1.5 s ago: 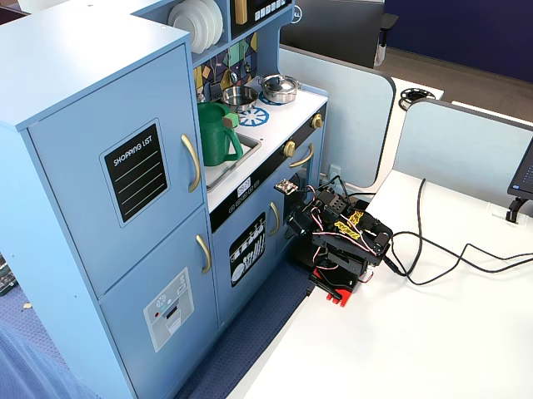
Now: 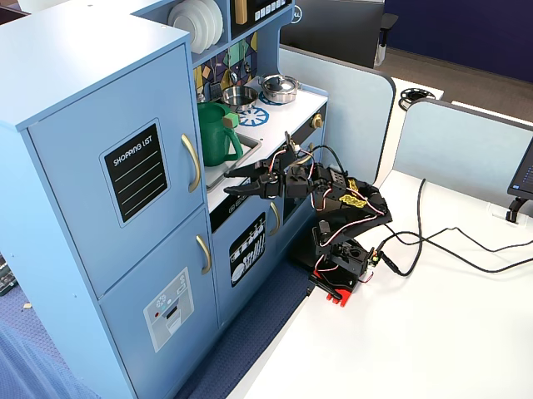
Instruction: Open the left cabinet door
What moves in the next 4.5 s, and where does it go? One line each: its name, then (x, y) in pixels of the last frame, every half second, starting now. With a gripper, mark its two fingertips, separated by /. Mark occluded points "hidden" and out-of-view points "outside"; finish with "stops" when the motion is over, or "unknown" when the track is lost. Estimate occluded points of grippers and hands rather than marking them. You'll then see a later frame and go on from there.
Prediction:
blue cabinet door with shopping list: (126, 166) (130, 168) (135, 170) (138, 172) (141, 174) (145, 175) (155, 191) (162, 200) stops
black robot gripper: (224, 175)/(224, 190) (212, 180)/(213, 197) (200, 185)/(203, 204) (199, 184)/(202, 203) (206, 178)/(209, 197) (214, 172)/(216, 190) (228, 179)/(231, 196) (254, 207)/(257, 215) (281, 234)/(285, 239) (284, 234)/(286, 239)

